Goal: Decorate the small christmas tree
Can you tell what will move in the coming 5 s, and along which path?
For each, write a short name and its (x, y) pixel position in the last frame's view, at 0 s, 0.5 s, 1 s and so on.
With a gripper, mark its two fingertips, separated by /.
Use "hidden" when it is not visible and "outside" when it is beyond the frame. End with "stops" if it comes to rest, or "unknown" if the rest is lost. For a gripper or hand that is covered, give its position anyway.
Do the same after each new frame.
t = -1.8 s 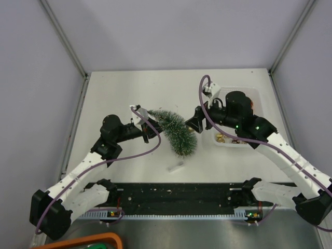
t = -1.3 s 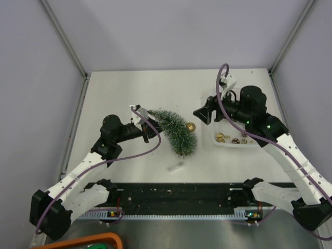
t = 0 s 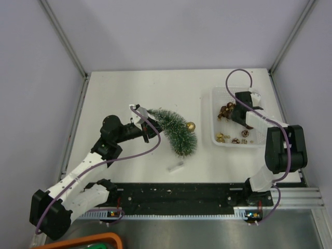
matte dark brown bauble: (224, 110) (225, 111) hidden hidden hidden hidden hidden (219, 119) stops
brown ribbon with gold sprig: (224, 113) (221, 109) (221, 109) (221, 109) (221, 110) (222, 116) (223, 122) (227, 120) (227, 119) (226, 119) (224, 119)
robot's right gripper: (235, 118)/(241, 122) (230, 112)/(237, 116) (224, 110)/(230, 113) (222, 108)/(228, 111) (221, 113)/(228, 116) (224, 104)/(231, 107) (220, 114)/(227, 117) (214, 104)/(223, 108) (239, 109)/(247, 115) (237, 118)/(244, 123) (236, 120)/(240, 123)

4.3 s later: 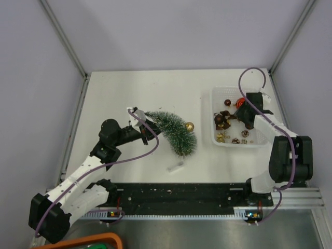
brown ribbon with gold sprig: (226, 119) (225, 119) (224, 119) (225, 119) (225, 119) (226, 117) (229, 113) (225, 120) (225, 122) stops
robot's right gripper: (237, 115)/(245, 120) (236, 120)/(242, 124) (238, 115)/(242, 118) (239, 118)/(245, 122) (240, 114)/(246, 118) (240, 115)/(244, 117) (239, 110)/(243, 112) (224, 111)/(229, 112) (228, 121)/(234, 122) (234, 119)/(241, 122) (226, 99)/(232, 102)

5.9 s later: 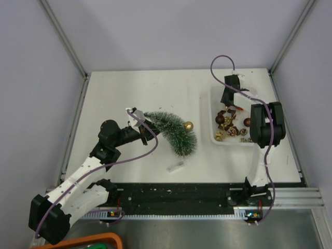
small shiny dark red bauble: hidden hidden (211, 85) (194, 94) (181, 103) (176, 108) (176, 109) (178, 111) (182, 114) (178, 113) (178, 108)
robot's right gripper: (226, 102)/(231, 103) (226, 100)/(231, 102) (210, 79)/(215, 80) (184, 87)/(188, 87) (175, 95)/(179, 95) (172, 104)/(175, 104) (171, 104)/(175, 104) (174, 107)/(178, 107) (179, 110)/(182, 110) (174, 108)/(178, 107) (174, 103)/(178, 102)

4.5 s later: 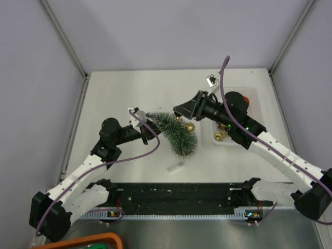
small shiny dark red bauble: (178, 113) (178, 108) (178, 108) (177, 112) (185, 111) (183, 112) (180, 113) (177, 115) (181, 116) (180, 117) hidden
robot's right gripper: (174, 108)/(178, 108) (174, 103)/(177, 102) (175, 103)/(179, 103) (173, 108)/(177, 107) (182, 106)/(186, 105) (177, 104)/(180, 103) (173, 105)/(176, 104) (171, 110)/(174, 108) (179, 110)/(183, 109) (176, 112)/(179, 111) (170, 113)/(173, 112)

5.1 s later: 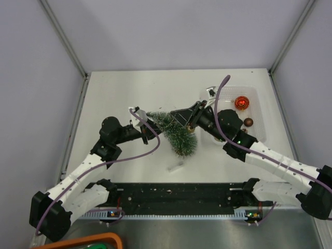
small shiny dark red bauble: hidden (182, 115) hidden hidden (186, 121) stops
matte copper-brown bauble: (248, 122) (248, 122) (248, 122) hidden hidden hidden hidden hidden hidden hidden (234, 105)
robot's right gripper: (171, 112)/(175, 111) (179, 109)/(183, 108) (177, 111)/(182, 110) (178, 113)/(186, 111) (218, 94)/(230, 99) (242, 111)/(255, 120) (247, 122)/(258, 129) (246, 119)/(255, 125) (239, 112)/(245, 116) (238, 112)/(244, 116) (235, 100)/(241, 104)

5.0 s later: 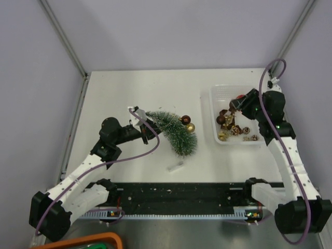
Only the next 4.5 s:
matte copper-brown bauble: (234, 105) (210, 131) (200, 142) (196, 141) (197, 141) (197, 142) (195, 144) (195, 148) (194, 143) (196, 141)
robot's right gripper: (234, 102)/(240, 106) (211, 128)/(214, 128) (197, 147)/(199, 146) (196, 137)/(199, 137) (198, 141)/(202, 140) (197, 140)/(200, 139) (196, 139)/(200, 139) (194, 147)/(199, 146) (190, 141)/(195, 140) (196, 141)/(201, 141)

